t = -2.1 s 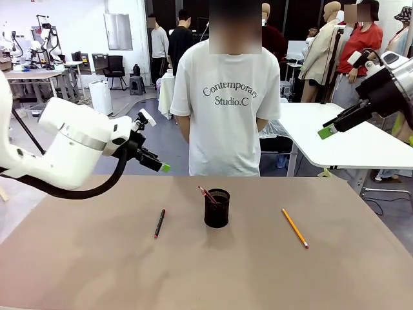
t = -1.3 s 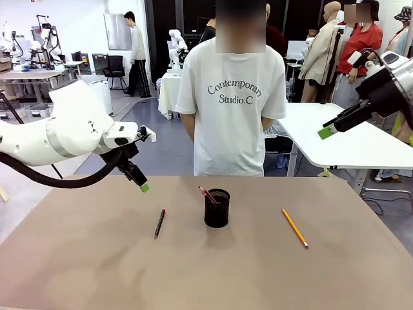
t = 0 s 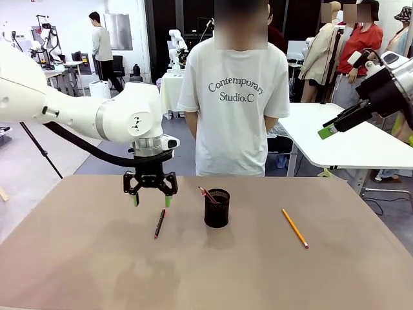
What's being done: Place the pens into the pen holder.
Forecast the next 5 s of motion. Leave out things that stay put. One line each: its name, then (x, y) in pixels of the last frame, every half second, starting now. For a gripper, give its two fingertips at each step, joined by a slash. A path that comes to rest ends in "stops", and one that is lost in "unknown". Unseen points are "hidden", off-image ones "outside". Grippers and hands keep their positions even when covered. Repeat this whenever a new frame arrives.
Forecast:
robot's left gripper: (168, 205)/(139, 204) (174, 207)/(147, 207) (175, 210)/(149, 209) (176, 211)/(151, 210) (174, 211)/(149, 211) (173, 214)/(149, 213) (173, 216)/(149, 215) (169, 217)/(150, 215) (164, 216)/(156, 215) (162, 216)/(158, 216) (173, 215)/(170, 215)

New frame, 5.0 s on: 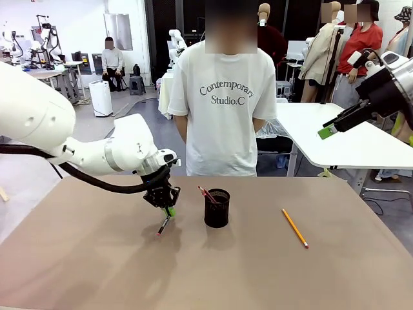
black pen with pink ends: (166, 221) (167, 204) (168, 189) (172, 180) (175, 173) (192, 157) (205, 155) (216, 157) (218, 157) (218, 160) (222, 178)
robot's left gripper: (173, 215)/(170, 215) (176, 198)/(174, 199) (177, 175)/(177, 175) (172, 178)/(172, 177) (179, 170)/(178, 169) (194, 145)/(194, 143) (214, 138)/(213, 135) (220, 151)/(220, 148) (220, 147)/(219, 144) (220, 149)/(220, 147) (224, 170)/(223, 167)

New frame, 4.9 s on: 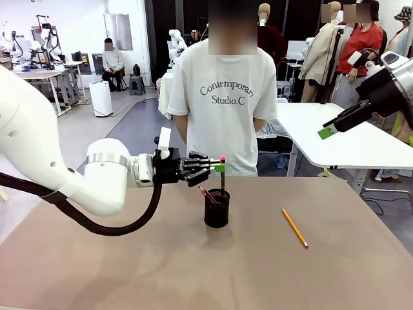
black pen with pink ends: (223, 177) (218, 183) (218, 187) (216, 195) (215, 202) (214, 207) stops
robot's left gripper: (224, 167)/(224, 165) (220, 174)/(220, 171) (220, 174)/(220, 171) (220, 176)/(218, 165) (218, 179)/(215, 162) (217, 179)/(214, 162) (193, 171)/(196, 156) (155, 164)/(161, 149) (146, 162)/(147, 147) stops

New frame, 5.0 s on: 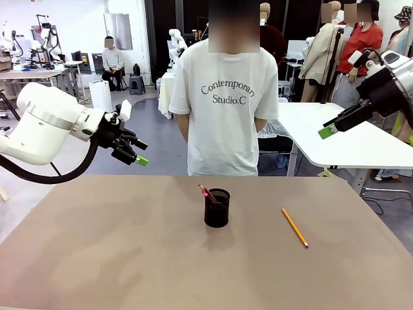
robot's right gripper: (326, 129)/(321, 134) (326, 129)/(321, 134) (326, 129)/(321, 134) (326, 129)/(321, 134) (306, 147)/(294, 153) (297, 171)/(280, 182) (310, 194)/(288, 203) (314, 201)/(289, 209) (312, 208)/(288, 216) (301, 212)/(277, 217) (298, 215)/(274, 219)

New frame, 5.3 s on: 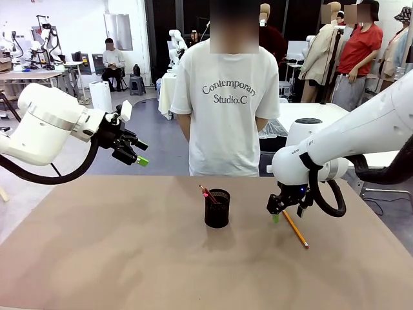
yellow pencil: (295, 228) (295, 228) (295, 228) (295, 228) (296, 228) (294, 228) (288, 212) (281, 187) (273, 171) (277, 169) (278, 170)
robot's right gripper: (299, 216)/(276, 220) (301, 217)/(277, 220) (302, 218)/(278, 221) (296, 219)/(284, 221) (291, 219)/(289, 219) (290, 219)/(288, 219) (284, 206)/(282, 206) (275, 175)/(274, 174) (267, 158)/(266, 158) (272, 157)/(273, 158) (273, 159)/(273, 159)

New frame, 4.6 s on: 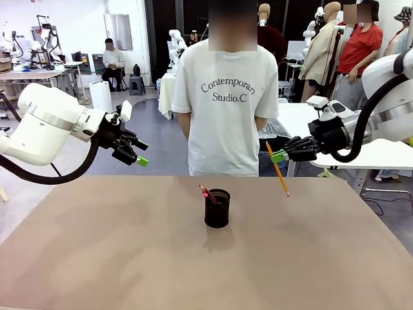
yellow pencil: (277, 169) (278, 170) (266, 158) (248, 155) (233, 158) (226, 167) (223, 187) (220, 198) (217, 199) stops
robot's right gripper: (272, 158)/(273, 159) (273, 159)/(273, 159) (267, 151)/(267, 152) (244, 143)/(245, 144) (232, 147)/(232, 148) (224, 156)/(225, 158) (223, 164)/(223, 165) (222, 159)/(224, 167) (225, 156)/(229, 170) (225, 156)/(229, 170) (228, 155)/(232, 169)

